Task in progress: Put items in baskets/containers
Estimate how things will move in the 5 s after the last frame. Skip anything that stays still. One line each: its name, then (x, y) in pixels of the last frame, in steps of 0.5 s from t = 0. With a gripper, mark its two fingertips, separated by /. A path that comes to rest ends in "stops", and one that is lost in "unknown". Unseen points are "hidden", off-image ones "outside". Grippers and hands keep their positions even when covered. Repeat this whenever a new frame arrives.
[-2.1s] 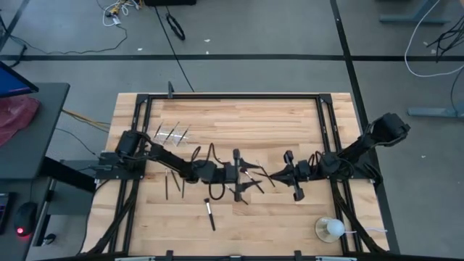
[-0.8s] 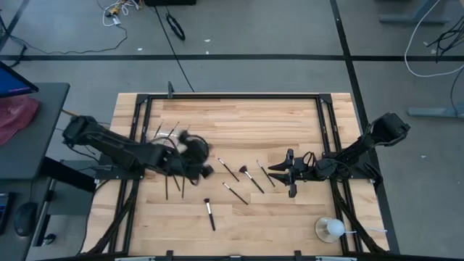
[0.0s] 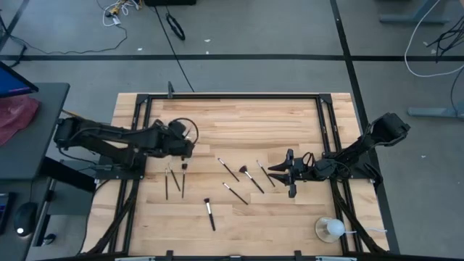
thin black makeup brush: (183, 144) (186, 140) (187, 138) (189, 136) (191, 135) stops
robot's left gripper: (181, 130)/(182, 131) (185, 126)/(186, 127) (190, 126)/(191, 127) (189, 128)/(190, 129) (188, 127)/(192, 130) (192, 123)/(196, 126) (214, 146)/(218, 150) (228, 156)/(232, 160) (233, 155)/(236, 159) (236, 160)/(239, 164) (253, 173)/(253, 180)
robot's right gripper: (268, 174)/(268, 169) (268, 174)/(268, 169) (268, 175)/(268, 169) (268, 174)/(268, 169) (268, 175)/(268, 170) (268, 175)/(268, 170) (264, 178)/(266, 170) (266, 176)/(268, 171) (268, 170)/(268, 170) (266, 166)/(266, 166) (267, 181)/(267, 181)

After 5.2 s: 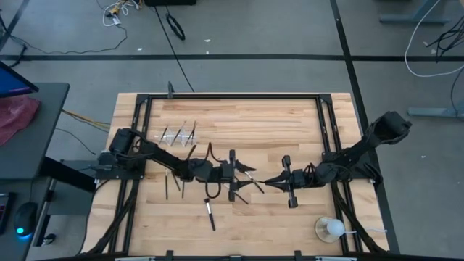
slim pale-tipped makeup brush: (264, 182) (261, 182) (261, 181) (241, 167) (197, 144) (180, 135) hidden hidden hidden hidden (178, 134)
robot's left gripper: (257, 171)/(257, 182) (260, 180)/(259, 192) (260, 184)/(260, 185) (243, 171)/(244, 172) (186, 128)/(187, 128) (179, 126)/(179, 126) (179, 129)/(180, 130) (179, 128)/(182, 130) (189, 129)/(194, 132) (226, 151)/(230, 155) (234, 151)/(238, 155)
robot's right gripper: (265, 183)/(265, 183) (264, 184)/(264, 184) (264, 184)/(264, 184) (265, 180)/(265, 175) (265, 180)/(265, 173) (264, 178)/(264, 172) (264, 178)/(264, 172) (264, 178)/(264, 172) (264, 179)/(265, 173) (257, 184)/(258, 176) (254, 182)/(255, 174)

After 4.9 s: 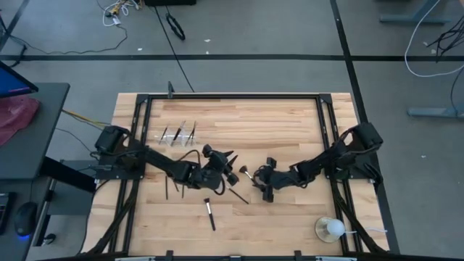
fan makeup brush: (252, 180) (256, 173) (260, 171) (267, 180) (272, 188) (270, 190) (269, 191) (250, 177) (191, 139) (165, 131) (162, 132)
robot's left gripper: (234, 151)/(238, 155) (234, 151)/(238, 155) (234, 151)/(238, 155) (245, 168)/(247, 174) (262, 180)/(261, 188) (269, 190)/(266, 203) (270, 194)/(270, 196) (253, 174)/(254, 176) (195, 135)/(196, 137) (159, 119)/(161, 119) (159, 125)/(160, 126)
robot's right gripper: (253, 184)/(254, 175) (260, 174)/(261, 168) (262, 170)/(262, 169) (271, 183)/(271, 182) (273, 189)/(272, 189) (270, 191)/(270, 191) (270, 192)/(270, 190) (266, 183)/(265, 175) stops

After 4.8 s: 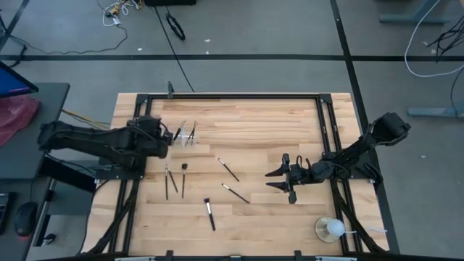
robot's left gripper: (159, 122)/(160, 122) (159, 128)/(161, 129) (159, 130)/(161, 131) (157, 126)/(164, 128) (185, 128)/(190, 132) (214, 165)/(216, 170) (219, 175)/(221, 180) (198, 181)/(203, 188) (185, 175)/(190, 179) (183, 174)/(188, 176) (182, 173)/(186, 175)

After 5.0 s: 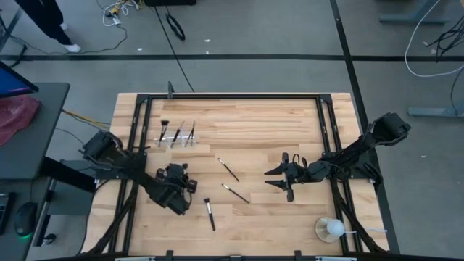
round-headed makeup brush: (182, 181) (183, 181) (186, 184) (187, 185) (187, 185) (187, 185) (190, 186) (203, 183) (226, 177) (237, 174) (239, 173)
small-tipped makeup brush: hidden (159, 182) (154, 181) (148, 180) stops
robot's left gripper: (182, 173)/(186, 175) (184, 176)/(184, 177) (191, 177)/(192, 177) (198, 175)/(199, 176) (187, 177)/(194, 184) (188, 182)/(190, 184) (190, 183)/(191, 183) (205, 181)/(205, 182) (229, 175)/(229, 176) (241, 173)/(241, 174) (242, 173)/(242, 173)
robot's right gripper: (265, 182)/(264, 174) (265, 182)/(264, 174) (265, 182)/(264, 174) (265, 182)/(264, 174) (265, 182)/(264, 174) (265, 182)/(264, 174) (265, 182)/(264, 174) (265, 181)/(264, 174) (263, 177)/(263, 170) (254, 178)/(254, 167) (249, 172)/(249, 163)

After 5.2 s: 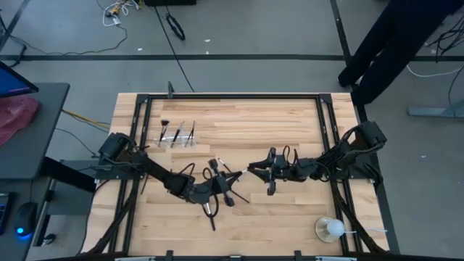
round-headed makeup brush: (239, 173) (241, 171) (230, 163) (219, 155) (189, 139) (168, 129) (169, 131) (174, 134) (177, 135) stops
robot's left gripper: (241, 173)/(242, 173) (243, 170)/(245, 177) (245, 171)/(246, 176) (237, 165)/(238, 165) (190, 131)/(191, 131) (173, 121)/(173, 122) (176, 127)/(177, 128) (178, 129)/(180, 130) (182, 127)/(187, 130) (207, 168)/(208, 173) (178, 181)/(182, 186)

